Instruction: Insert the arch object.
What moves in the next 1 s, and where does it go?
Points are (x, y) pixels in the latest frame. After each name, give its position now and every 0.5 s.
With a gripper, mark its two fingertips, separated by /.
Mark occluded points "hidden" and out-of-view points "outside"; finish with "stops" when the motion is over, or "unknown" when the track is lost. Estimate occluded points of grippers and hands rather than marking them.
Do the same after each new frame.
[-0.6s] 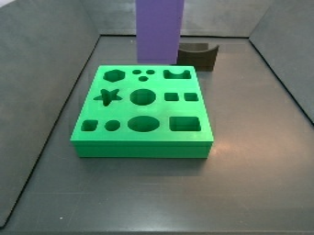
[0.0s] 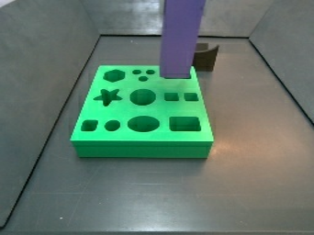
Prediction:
purple arch block: (181, 31) (186, 39) (183, 47)
robot gripper: (162, 11)/(203, 12) (169, 22)/(207, 23) (167, 29)/(203, 30)

